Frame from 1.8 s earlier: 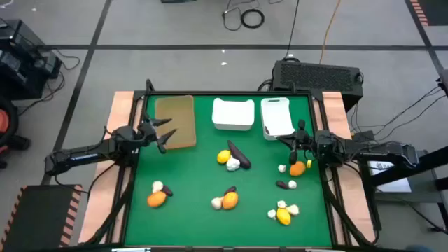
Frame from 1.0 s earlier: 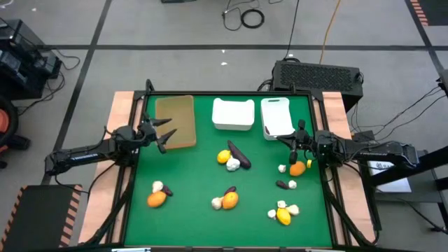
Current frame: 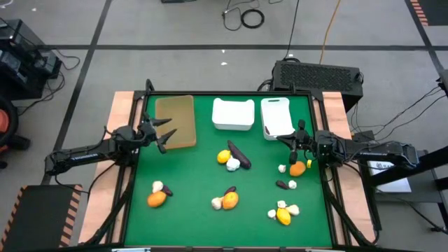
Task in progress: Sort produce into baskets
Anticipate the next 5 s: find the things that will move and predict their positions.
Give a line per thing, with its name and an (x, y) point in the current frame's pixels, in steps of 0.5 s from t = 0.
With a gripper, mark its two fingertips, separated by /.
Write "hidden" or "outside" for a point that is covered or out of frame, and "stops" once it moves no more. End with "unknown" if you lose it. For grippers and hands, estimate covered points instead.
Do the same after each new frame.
robot's left gripper: (172, 120)/(177, 130) (172, 120)/(177, 130) (174, 123)/(177, 131) (174, 124)/(177, 129) (181, 131)/(181, 139) (209, 138)/(210, 149) (224, 146)/(224, 157) (226, 147)/(228, 162) (226, 149)/(228, 164) (226, 150)/(228, 165) (226, 151)/(228, 161)
robot's right gripper: (276, 138)/(276, 138) (276, 138)/(276, 138) (276, 138)/(276, 138) (277, 133)/(277, 133) (277, 135)/(277, 135) (275, 133)/(275, 133) (268, 145)/(268, 145) (252, 161)/(251, 154) (247, 159)/(247, 150) stops

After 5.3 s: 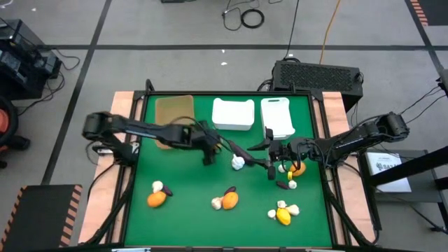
robot's left gripper: (215, 135)/(217, 146) (179, 114)/(185, 122) (168, 107)/(176, 114) (164, 107)/(172, 114) (164, 107)/(173, 115) (180, 114)/(188, 122) (203, 144)/(205, 156) (200, 169)/(200, 184) (224, 188)/(223, 204) (233, 188)/(237, 202) (226, 187)/(234, 198)

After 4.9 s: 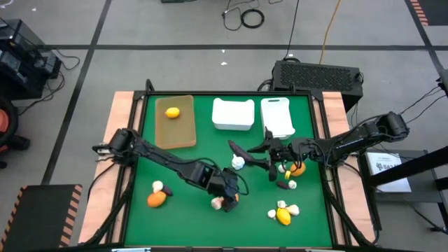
orange mango: (230, 200) (230, 200) hidden hidden hidden hidden hidden hidden (172, 117) (171, 121) (171, 124)
robot's left gripper: (227, 188)/(235, 199) (226, 187)/(234, 199) (228, 194)/(235, 205) (227, 193)/(233, 205) (229, 188)/(235, 200) (230, 187)/(234, 197) (197, 135)/(203, 145) (163, 117)/(171, 124) (163, 117)/(173, 125) (160, 122)/(171, 131) (168, 151)/(176, 163)

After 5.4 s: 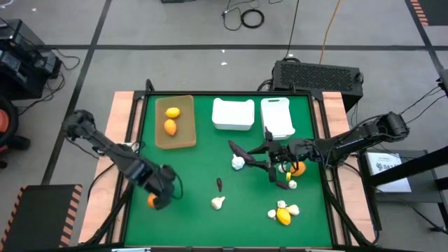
orange mango: (157, 199) hidden hidden hidden (157, 201) (184, 151) (185, 115) stops
robot's left gripper: (159, 185)/(165, 199) (152, 195)/(158, 209) (152, 192)/(158, 206) (153, 192)/(158, 206) (157, 196)/(160, 208) (186, 143)/(190, 155) (179, 108)/(185, 116) (177, 109)/(184, 119) (175, 107)/(183, 117) (223, 135)/(224, 150) (250, 171)/(248, 187)
robot's right gripper: (248, 163)/(247, 154) (247, 161)/(247, 152) (247, 161)/(247, 152) (247, 161)/(247, 152) (247, 161)/(247, 152) (247, 161)/(247, 152) (248, 163)/(248, 154) (251, 169)/(251, 161) (251, 171)/(251, 164) (253, 175)/(254, 168) (273, 180)/(273, 172)

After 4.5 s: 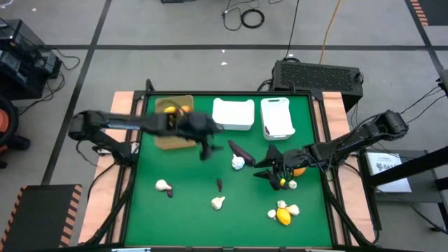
orange mango: (298, 169) (298, 169) hidden hidden (298, 169) (297, 169) hidden (199, 123) (189, 126) (183, 128) (186, 129)
robot's left gripper: (223, 135)/(224, 150) (250, 171)/(248, 187) (250, 166)/(248, 182) (247, 163)/(245, 178) (246, 161)/(243, 177) (237, 158)/(235, 173) (216, 133)/(217, 148) (182, 106)/(192, 118) (167, 95)/(179, 106) (167, 98)/(179, 109) (166, 101)/(178, 112)
robot's right gripper: (253, 175)/(254, 168) (273, 180)/(273, 172) (292, 175)/(289, 167) (298, 178)/(293, 164) (302, 176)/(296, 163) (300, 174)/(295, 165) (280, 161)/(277, 151) (208, 136)/(208, 125) (183, 130)/(186, 120) (179, 133)/(183, 119) (201, 138)/(204, 122)

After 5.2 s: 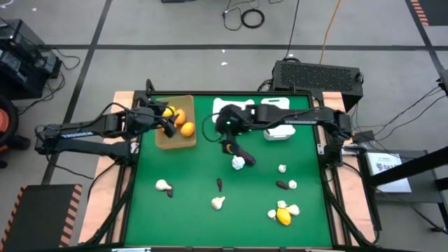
large yellow lemon: (283, 216) (283, 216) (283, 216) (283, 216) (284, 217) (284, 216) (284, 211) (283, 211) (283, 211) (265, 190) (242, 162)
robot's left gripper: (169, 103)/(180, 114) (205, 132)/(208, 146) (250, 175)/(246, 192) (284, 213)/(276, 229) (291, 215)/(284, 228) (288, 215)/(281, 227) (289, 207)/(283, 219) (287, 207)/(281, 219) (286, 208)/(282, 218) (268, 186)/(263, 197) (228, 140)/(226, 150)
robot's right gripper: (220, 143)/(222, 127) (264, 170)/(266, 153) (286, 193)/(294, 178) (300, 204)/(308, 189) (302, 211)/(312, 197) (302, 210)/(311, 197) (301, 210)/(311, 197) (301, 209)/(311, 196) (302, 209)/(311, 196) (295, 205)/(304, 192) (281, 192)/(288, 176)

